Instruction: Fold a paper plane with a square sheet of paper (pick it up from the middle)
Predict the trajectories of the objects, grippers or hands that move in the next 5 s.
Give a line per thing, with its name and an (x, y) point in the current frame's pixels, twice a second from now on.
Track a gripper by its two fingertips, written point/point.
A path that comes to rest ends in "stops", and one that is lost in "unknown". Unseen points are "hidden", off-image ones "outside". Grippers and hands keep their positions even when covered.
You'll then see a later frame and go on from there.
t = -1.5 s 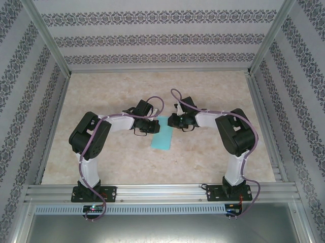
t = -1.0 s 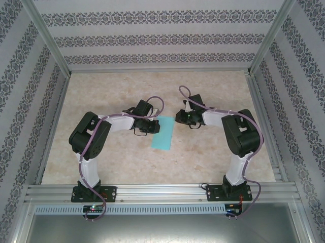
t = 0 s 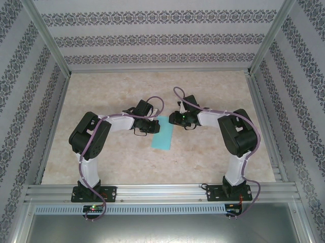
light blue paper: (163, 133) (163, 132) (163, 132) (162, 132) (161, 132) (159, 133) (159, 126) (158, 115) (158, 113) (158, 113) (156, 121)
robot's left gripper: (157, 131)/(158, 131) (157, 131)/(158, 131) (157, 131)/(158, 131) (157, 131)/(158, 131) (157, 131)/(159, 131) (153, 132)/(158, 133) (145, 123)/(155, 124) (143, 123)/(152, 122) (148, 125)/(152, 123) (149, 125)/(149, 125) (147, 131)/(148, 131)
robot's right gripper: (170, 121)/(175, 122) (168, 121)/(173, 122) (167, 122)/(172, 123) (166, 126)/(171, 127) (164, 126)/(167, 127) (166, 126)/(166, 127) (165, 119)/(165, 119) (166, 108)/(166, 108) (166, 105)/(166, 105) (166, 107)/(166, 107) (164, 115)/(164, 115)

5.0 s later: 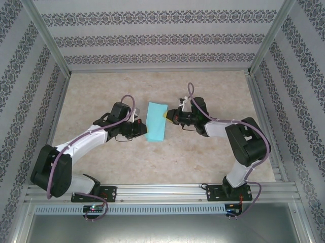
light blue paper: (156, 121) (157, 124) (158, 127) stops
robot's left gripper: (147, 131)/(148, 131) (150, 137)/(150, 137) (151, 138)/(151, 138) (151, 139)/(151, 139) (150, 140)/(153, 139) (150, 138)/(153, 137) (151, 138)/(151, 137) (156, 135)/(157, 135) (159, 134)/(160, 134) stops
robot's right gripper: (164, 116)/(164, 116) (165, 123)/(165, 123) (168, 126)/(172, 128) (164, 123)/(168, 124) (163, 125)/(166, 125) stops

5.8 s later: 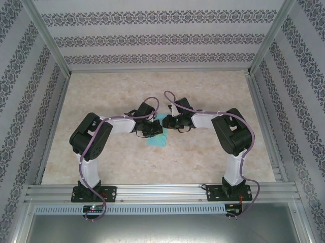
robot's right gripper: (163, 125)/(166, 125) (163, 125)/(166, 125) (163, 125)/(166, 125) (167, 124)/(170, 124) (170, 126)/(172, 126) (170, 128)/(171, 128) (166, 129)/(166, 129) (165, 129)/(166, 129) (166, 130)/(166, 130) (167, 128)/(169, 128) (168, 130)/(169, 130)

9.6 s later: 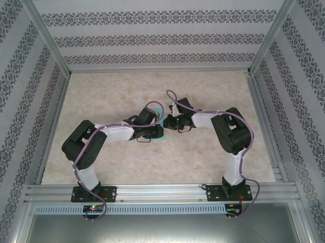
robot's left gripper: (160, 134)/(162, 134) (163, 135)/(165, 135) (163, 136)/(165, 137) (164, 135)/(166, 136) (160, 130)/(162, 130) (157, 126)/(159, 126) stops
robot's right gripper: (164, 126)/(164, 126) (164, 126)/(164, 126) (164, 126)/(164, 126) (164, 126)/(164, 126) (164, 126)/(164, 126) (164, 126)/(164, 126) (164, 125)/(165, 126) (161, 127)/(162, 127) (161, 134)/(162, 134) (161, 135)/(162, 135) (164, 138)/(164, 138)

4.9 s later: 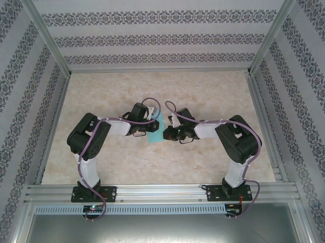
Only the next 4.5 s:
robot's left gripper: (156, 126)/(158, 126) (156, 126)/(158, 126) (157, 126)/(158, 126) (157, 126)/(158, 126) (154, 127)/(156, 127) (149, 119)/(151, 120) (154, 129)/(156, 129) (154, 130)/(156, 130) (154, 126)/(155, 126) (152, 122)/(154, 122)

